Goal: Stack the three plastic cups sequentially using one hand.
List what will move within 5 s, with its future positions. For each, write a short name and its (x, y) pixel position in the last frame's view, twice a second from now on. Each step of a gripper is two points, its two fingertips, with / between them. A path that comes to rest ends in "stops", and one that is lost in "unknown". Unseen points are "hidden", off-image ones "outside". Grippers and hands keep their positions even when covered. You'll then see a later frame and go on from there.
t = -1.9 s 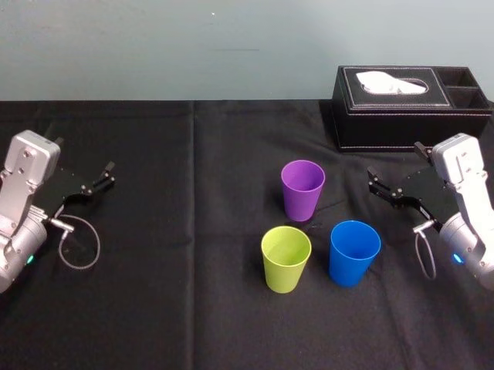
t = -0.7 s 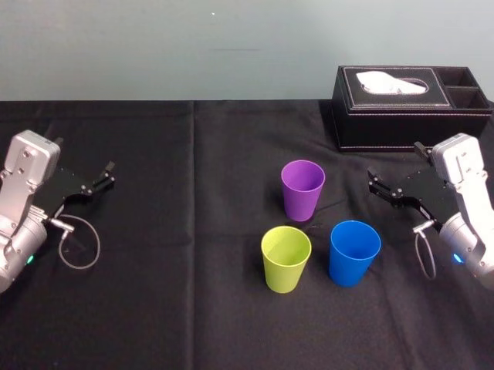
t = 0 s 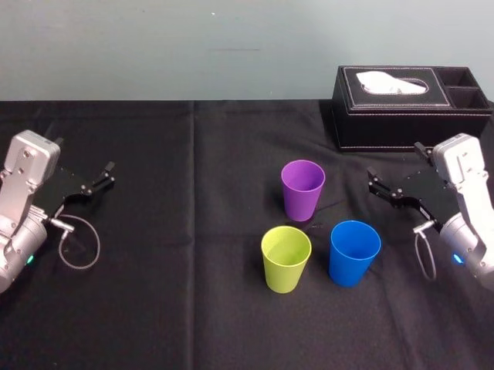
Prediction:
robot's right gripper: (370, 167)/(413, 145) (379, 178)/(424, 155) (400, 202)/(445, 178) (398, 249)/(438, 218) (365, 284)/(398, 247) (350, 281)/(383, 245) (348, 276)/(381, 243) (343, 273)/(377, 242) (334, 267)/(367, 235) (330, 263)/(362, 232) (333, 259)/(358, 235)

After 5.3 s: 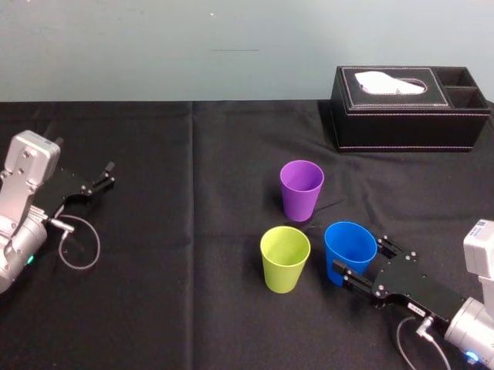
blue plastic cup: (349, 253) (379, 241) (369, 194) (352, 171) (332, 164) (312, 156) (304, 160) (303, 170) (302, 181) stops
robot's right gripper: (334, 258)/(358, 236) (362, 245)/(390, 224) (363, 199)/(392, 177) (322, 166)/(350, 145) (300, 149)/(327, 129) (291, 148)/(317, 130) (289, 161)/(315, 144) (291, 166)/(317, 149) (287, 169)/(322, 146) (287, 168)/(323, 145) (316, 193)/(352, 168)

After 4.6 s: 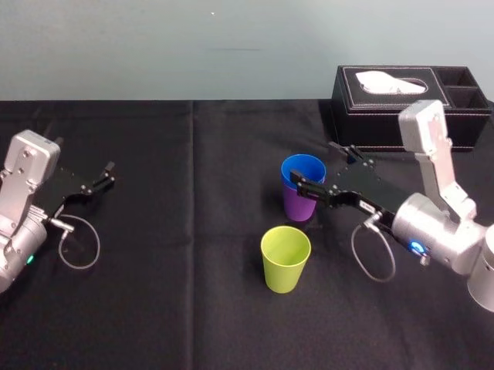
lime green plastic cup: (285, 257) (285, 257) (285, 257) (285, 257) (285, 257) (285, 257) (285, 257) (285, 257) (286, 257) (308, 239) (330, 220)
robot's right gripper: (291, 169)/(328, 146) (321, 199)/(357, 173) (336, 259)/(366, 225) (313, 282)/(341, 244) (292, 281)/(320, 243) (278, 277)/(305, 239) (260, 270)/(287, 234) (264, 266)/(285, 238) (265, 265)/(285, 238) (275, 260)/(296, 232) (306, 225)/(332, 199)

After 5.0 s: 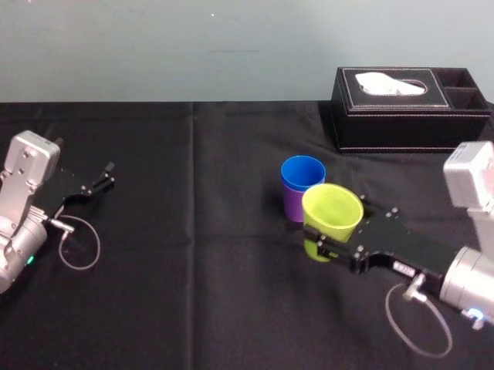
lime green plastic cup: (330, 220) (326, 187) (321, 154) (310, 145) (306, 144) (306, 150) (307, 158) (305, 168) (303, 178) stops
robot's right gripper: (306, 225)/(332, 199) (311, 176)/(339, 153) (300, 151)/(328, 130) (287, 146)/(314, 126) (284, 144)/(310, 125) (286, 154)/(311, 136) (287, 158)/(312, 140) (284, 160)/(316, 137) (283, 160)/(317, 136) (331, 153)/(372, 133) (370, 175)/(413, 159)

